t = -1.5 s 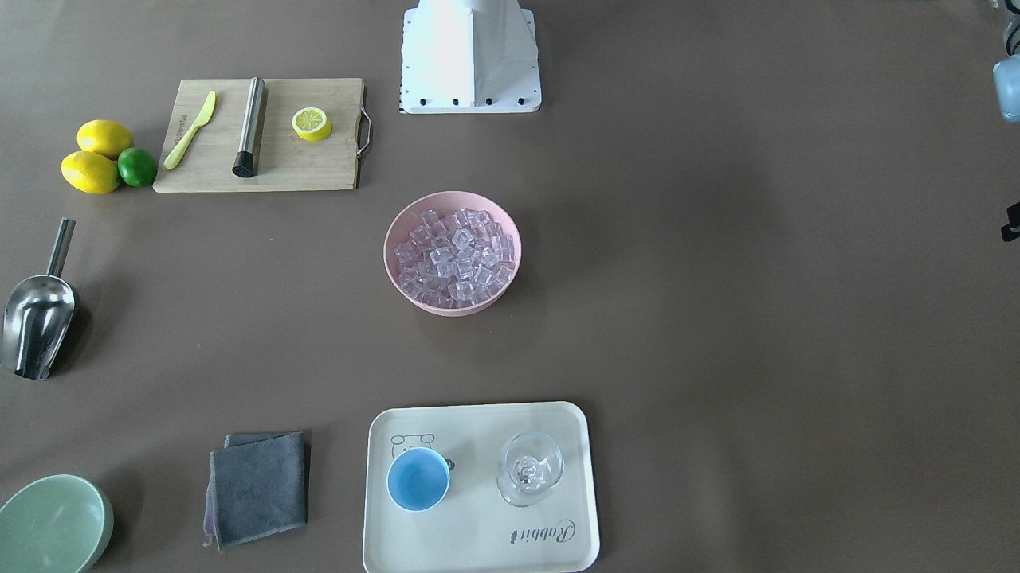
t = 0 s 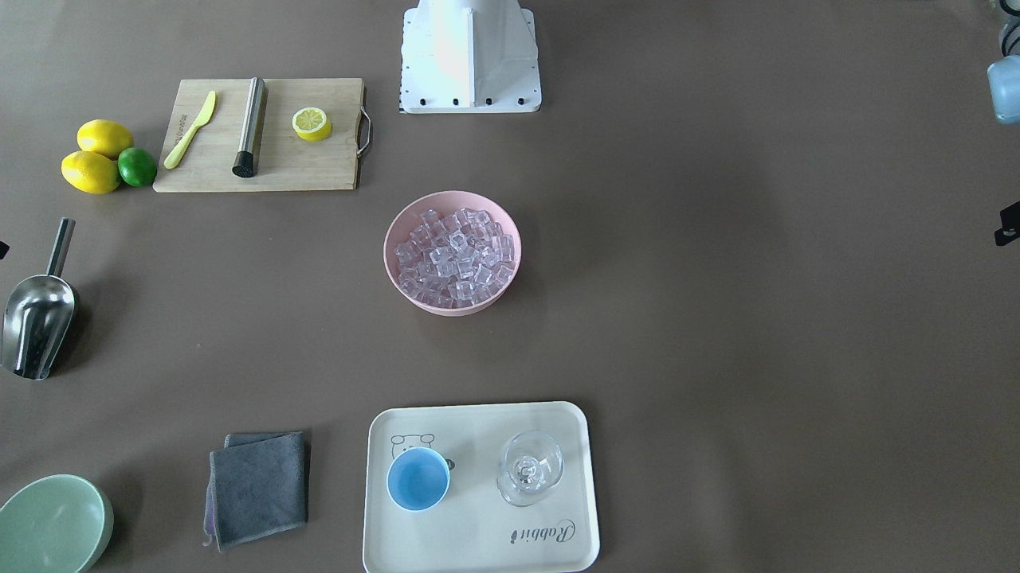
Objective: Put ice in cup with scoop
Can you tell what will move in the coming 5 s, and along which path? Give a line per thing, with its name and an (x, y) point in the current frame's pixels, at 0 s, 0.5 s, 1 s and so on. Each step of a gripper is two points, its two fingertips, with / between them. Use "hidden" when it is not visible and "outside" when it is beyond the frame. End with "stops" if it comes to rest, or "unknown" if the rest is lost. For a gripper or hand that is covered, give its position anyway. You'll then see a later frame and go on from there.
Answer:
metal scoop: (40, 315) (40, 315) (40, 315) (40, 315) (40, 315) (40, 315) (40, 315) (43, 312) (54, 302) (86, 286) (141, 262)
robot's left gripper: outside/(1000, 238) outside/(964, 247) (934, 272)/(874, 246) (849, 273)/(797, 235) (761, 269)/(723, 222) (692, 263)/(666, 211) (618, 259)/(603, 212) (583, 264)/(573, 219) (556, 260)/(548, 215) (525, 272)/(519, 228) (530, 290)/(523, 245)
robot's right gripper: (2, 254)/outside (76, 265)/(24, 256) (82, 244)/(27, 238) (89, 242)/(36, 235) (101, 244)/(59, 238) (93, 244)/(74, 242) (98, 246)/(70, 242) (93, 246)/(81, 245) (91, 229)/(78, 230) (70, 220)/(56, 225) (74, 202)/(60, 210)

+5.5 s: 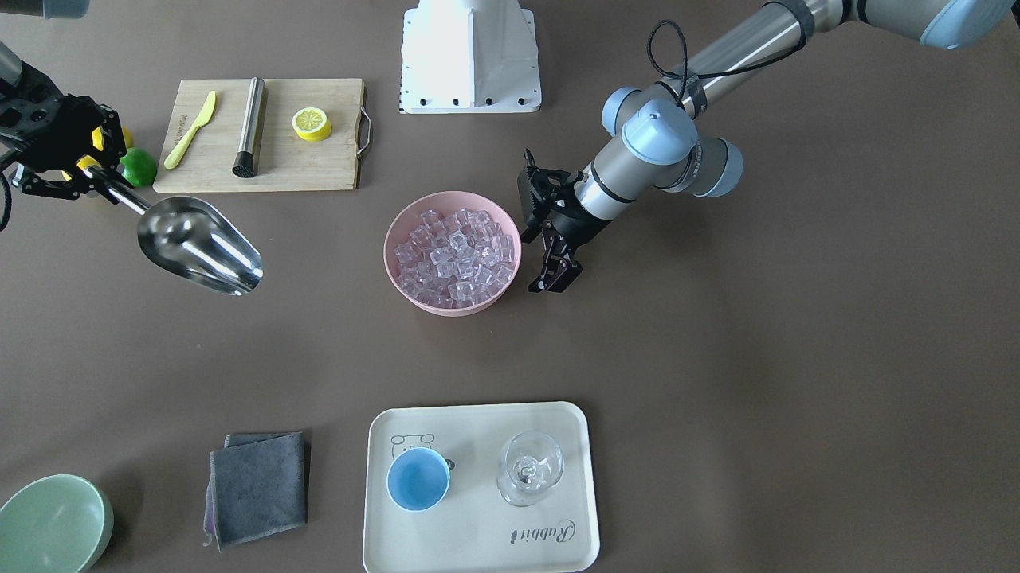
metal scoop: (191, 240) (278, 200) (303, 193) (324, 202) (345, 212) (367, 218) (389, 223) (410, 228) (413, 233) (416, 239) (418, 241)
clear ice cube: (477, 290) (477, 290) (477, 290) (477, 290) (477, 290) (477, 291) (478, 292) (478, 293) (477, 295) (475, 298) (479, 311)
robot's left gripper: (529, 293)/(520, 247) (520, 289)/(512, 242) (517, 287)/(508, 240) (516, 283)/(507, 236) (519, 280)/(510, 234) (519, 279)/(510, 233) (519, 279)/(510, 233) (519, 278)/(510, 232) (518, 278)/(509, 232) (511, 274)/(503, 228) (504, 270)/(496, 225)
robot's right gripper: (131, 188)/(119, 199) (198, 152)/(189, 163) (216, 146)/(209, 157) (235, 158)/(228, 170) (257, 162)/(251, 175) (291, 173)/(286, 186) (308, 181)/(304, 194) (327, 190)/(324, 202) (328, 205)/(326, 217) (330, 210)/(326, 221) (337, 218)/(333, 229)

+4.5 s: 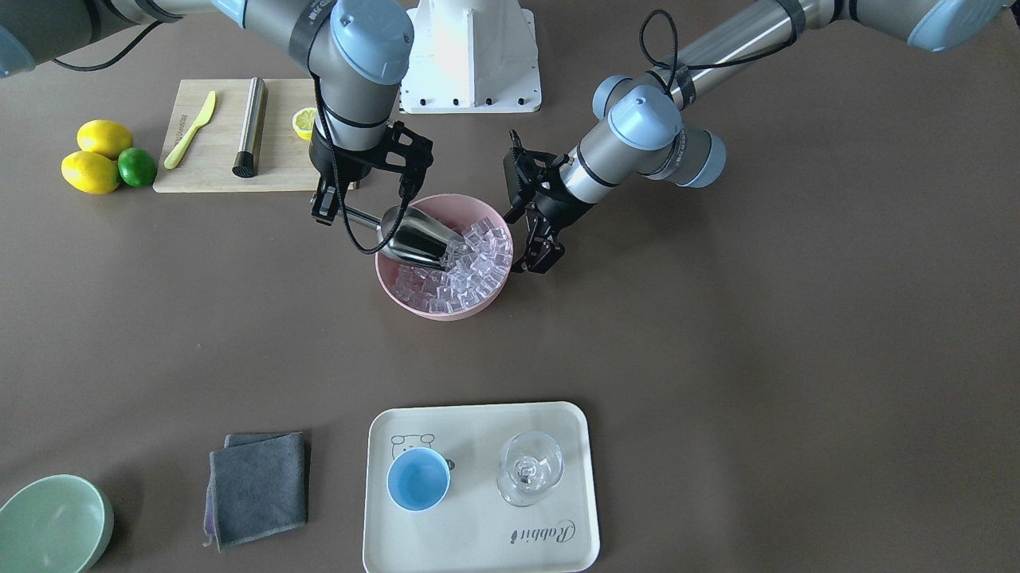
metal scoop: (416, 239) (418, 241) (420, 244) (421, 245) (420, 244) (419, 244) (412, 249) (395, 261) (377, 276) (351, 374) (348, 413)
clear ice cube: (475, 298) (479, 312) (483, 326) (486, 336) stops
small cluster of ice cubes: (461, 255) (462, 258) (463, 261) (463, 263) (460, 263) (457, 263) (448, 269) (430, 285) (412, 303) (382, 406) (377, 444)
robot's left gripper: (511, 274)/(503, 228) (504, 270)/(496, 224) (502, 270)/(495, 224) (502, 270)/(495, 224) (502, 269)/(495, 224) (504, 269)/(497, 224) (506, 270)/(499, 225) (514, 271)/(506, 226) (514, 271)/(506, 226) (535, 265)/(525, 219) (596, 253)/(578, 203)
robot's right gripper: (330, 210)/(326, 221) (337, 218)/(333, 228) (336, 216)/(331, 226) (348, 212)/(342, 222) (351, 203)/(345, 214) (349, 200)/(342, 211) (349, 202)/(341, 213) (341, 202)/(333, 213) (315, 222)/(306, 234) (292, 292)/(280, 303) (305, 350)/(292, 362)

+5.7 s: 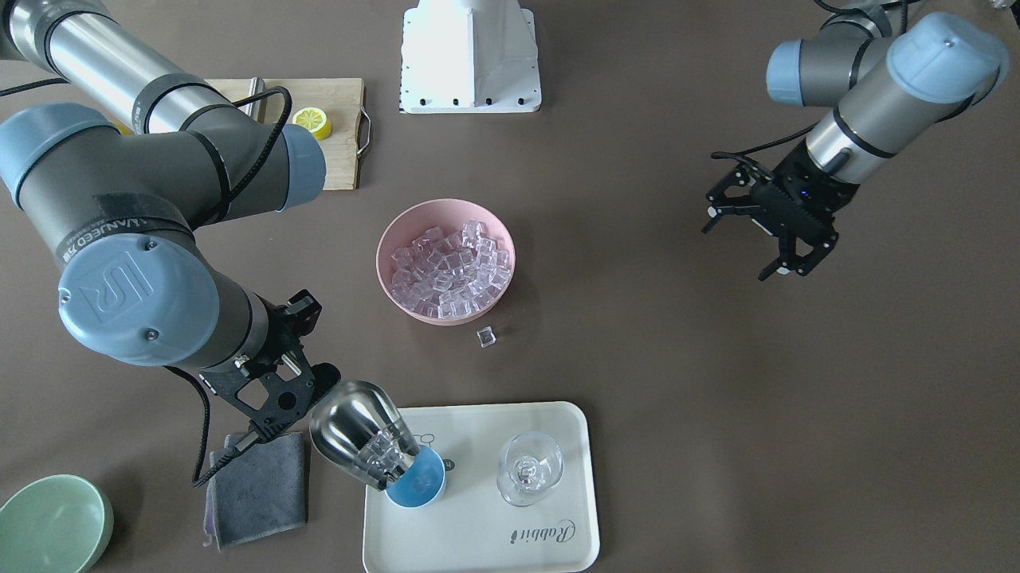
metal scoop: (360, 431) (342, 429) (323, 426) hidden hidden hidden hidden hidden hidden hidden hidden
small cluster of ice cubes: (386, 457) (400, 465) (415, 474) stops
robot's left gripper: (762, 277)/(710, 234) (987, 287)/(910, 269) outside outside outside outside outside outside outside outside outside
robot's right gripper: (298, 343)/(285, 355) (296, 344)/(282, 355) (287, 338)/(273, 350) (169, 282)/(153, 292) (10, 211)/outside outside outside outside outside outside outside

